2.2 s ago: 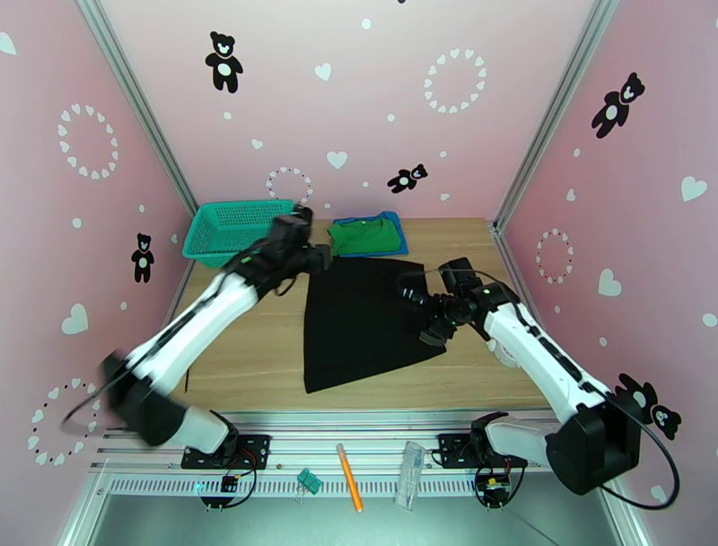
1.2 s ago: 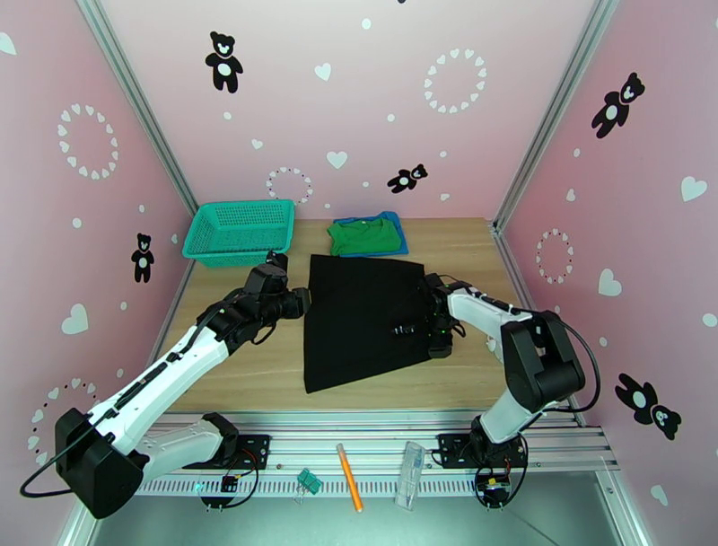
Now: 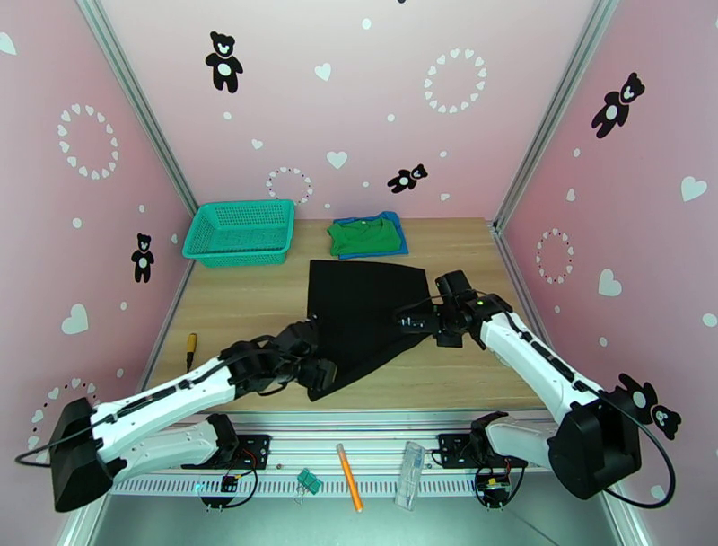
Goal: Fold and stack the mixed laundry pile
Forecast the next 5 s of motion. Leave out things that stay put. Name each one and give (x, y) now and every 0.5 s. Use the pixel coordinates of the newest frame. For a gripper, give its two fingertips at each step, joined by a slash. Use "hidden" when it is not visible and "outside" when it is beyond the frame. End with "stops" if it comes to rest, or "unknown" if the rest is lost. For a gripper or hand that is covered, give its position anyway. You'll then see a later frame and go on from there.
black cloth: (362, 318) (361, 318) (368, 312) (375, 307) (380, 302) (373, 270) (366, 234) (362, 299) (365, 321) (360, 319) (357, 313)
left gripper: (328, 380)/(317, 374) (329, 392)/(322, 389) (327, 358)/(321, 355) (325, 324)/(320, 320) (315, 280)/(311, 277) (304, 218)/(300, 214) (305, 202)/(301, 198) (303, 311)/(300, 307) (311, 315)/(307, 312) (327, 289)/(323, 286) (336, 274)/(333, 271)
right gripper: (438, 333)/(441, 335) (438, 327)/(441, 329) (442, 318)/(445, 320) (446, 309)/(450, 312) (456, 296)/(459, 298) (458, 254)/(462, 258) (441, 242)/(444, 245) (413, 351)/(416, 353) (409, 367)/(412, 369) (415, 345)/(419, 347) (417, 325)/(420, 328)

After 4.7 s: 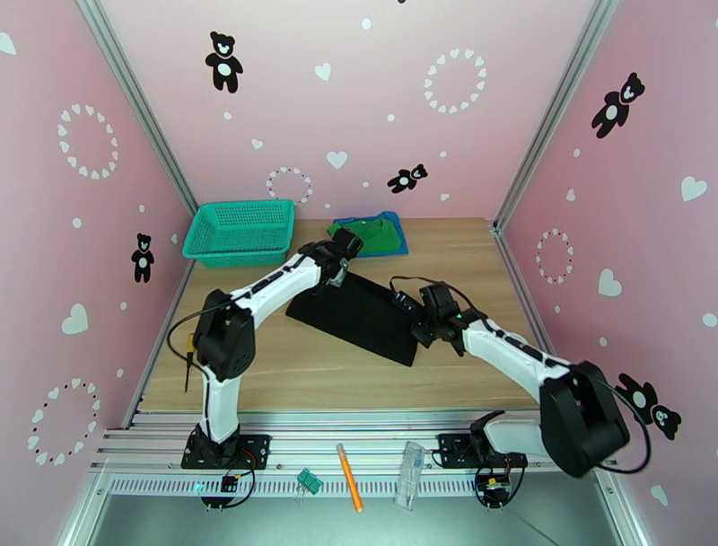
black cloth: (358, 318) (357, 310) (355, 306) (355, 306) (355, 306) (355, 306) (357, 304) (363, 302) (383, 302) (396, 301) (387, 301)
left gripper: (334, 280)/(331, 276) (338, 271)/(334, 267) (334, 274)/(324, 269) (333, 262)/(320, 257) (321, 282)/(304, 278) (321, 288)/(303, 285) (324, 297)/(307, 293) (329, 306)/(314, 302) (345, 310)/(337, 306) (358, 314)/(355, 309) (358, 316)/(355, 312)
right gripper: (418, 335)/(422, 337) (416, 319)/(420, 321) (408, 311)/(417, 317) (429, 279)/(439, 293) (414, 309)/(418, 322) (402, 321)/(403, 331) (405, 320)/(406, 327) (411, 314)/(413, 318) (420, 292)/(422, 297) (422, 275)/(425, 280) (398, 275)/(400, 280)

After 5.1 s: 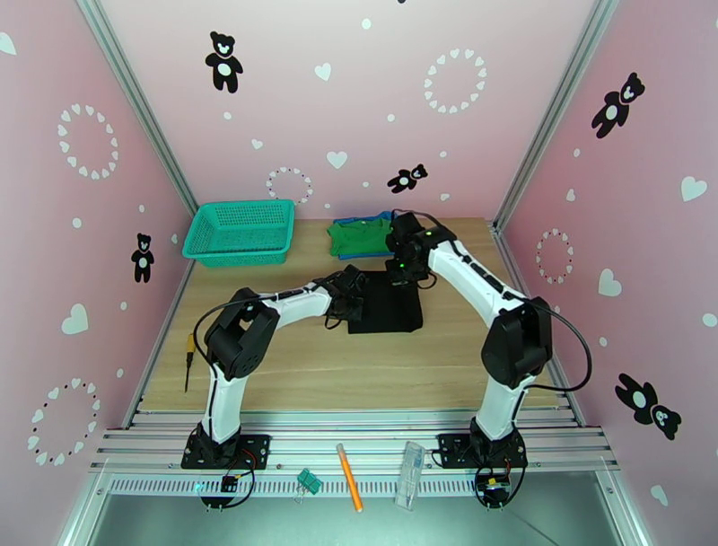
black cloth: (385, 301) (382, 301) (378, 304) (375, 304) (373, 304) (370, 304) (364, 305) (357, 307) (355, 309) (360, 313) (360, 313)
left gripper: (358, 317)/(355, 312) (356, 316)/(353, 311) (350, 317)/(346, 312) (351, 321)/(345, 315) (353, 326)/(345, 319) (354, 329)/(345, 322) (349, 326)/(341, 319) (344, 323)/(338, 316) (345, 313)/(340, 306) (349, 304)/(344, 297) (350, 313)/(344, 306)
right gripper: (393, 275)/(395, 280) (370, 281)/(372, 285) (359, 286)/(362, 292) (367, 295)/(369, 302) (379, 305)/(381, 313) (386, 311)/(389, 319) (378, 303)/(381, 310) (369, 295)/(373, 301) (368, 298)/(373, 304) (378, 314)/(380, 321) (375, 306)/(378, 313)

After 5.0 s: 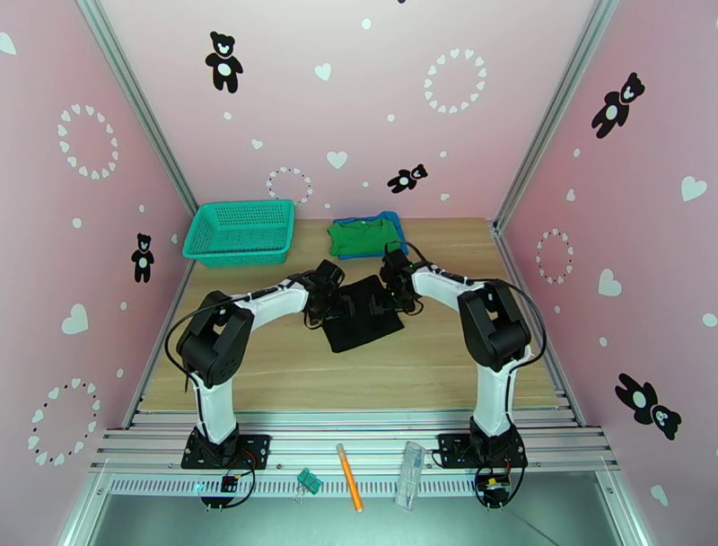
black cloth: (360, 313) (360, 316) (356, 316) (356, 317) (361, 247) (366, 219) (365, 223) stops
left gripper: (350, 313)/(344, 306) (344, 326)/(338, 317) (335, 328)/(331, 321) (331, 324)/(329, 320) (334, 252)/(332, 248) (342, 227)/(340, 224) (341, 234)/(338, 229) (338, 231)/(331, 225) (325, 215)/(314, 210) (251, 265)/(226, 268) (242, 301)/(214, 303)
right gripper: (375, 306)/(378, 313) (383, 306)/(385, 312) (379, 308)/(381, 312) (377, 310)/(379, 315) (385, 253)/(387, 257) (390, 224)/(393, 227) (385, 229)/(389, 233) (391, 231)/(396, 237) (405, 228)/(414, 236) (443, 299)/(468, 300) (449, 316)/(479, 315)

